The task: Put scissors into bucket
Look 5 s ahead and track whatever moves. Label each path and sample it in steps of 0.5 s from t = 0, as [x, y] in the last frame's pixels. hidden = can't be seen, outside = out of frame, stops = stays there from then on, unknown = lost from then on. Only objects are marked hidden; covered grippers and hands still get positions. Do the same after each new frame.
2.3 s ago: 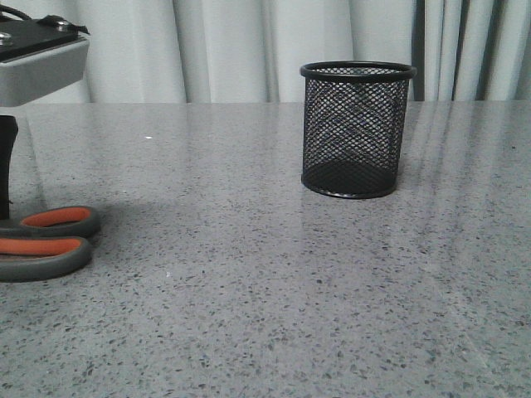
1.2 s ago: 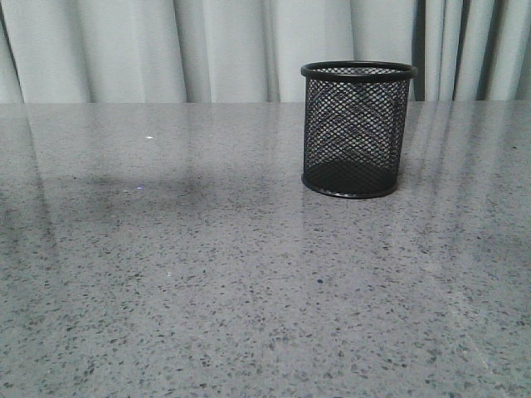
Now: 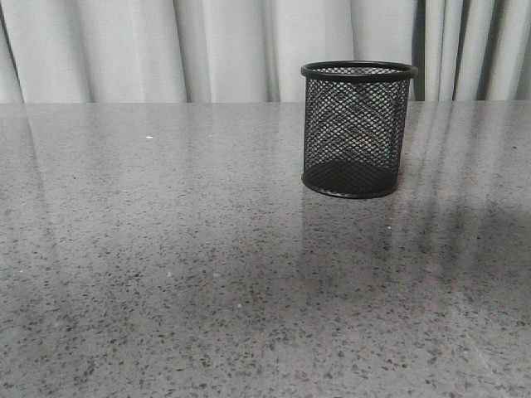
grey and orange scissors: hidden hidden hidden hidden [415, 32] [381, 55] [397, 75] [390, 73] stops

